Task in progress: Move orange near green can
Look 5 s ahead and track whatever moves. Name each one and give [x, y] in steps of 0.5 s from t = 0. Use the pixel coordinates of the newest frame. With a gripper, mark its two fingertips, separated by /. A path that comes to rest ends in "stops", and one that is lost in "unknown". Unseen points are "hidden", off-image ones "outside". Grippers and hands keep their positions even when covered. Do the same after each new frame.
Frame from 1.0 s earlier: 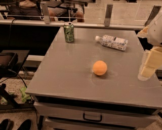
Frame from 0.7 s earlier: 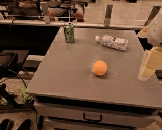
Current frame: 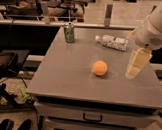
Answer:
orange: [100, 68] [100, 68] [100, 68] [100, 68] [100, 68] [95, 60] [90, 53] [85, 46] [80, 43] [77, 43] [74, 42]
robot gripper: [129, 76]/[127, 37] [116, 76]/[116, 41] [106, 78]/[107, 46] [102, 79]/[102, 52] [98, 78]/[98, 61] [93, 69]/[94, 54] [88, 59]/[89, 47] [83, 52]/[84, 41] [76, 47]/[79, 38] [74, 47]/[76, 38] [71, 46]/[74, 37]

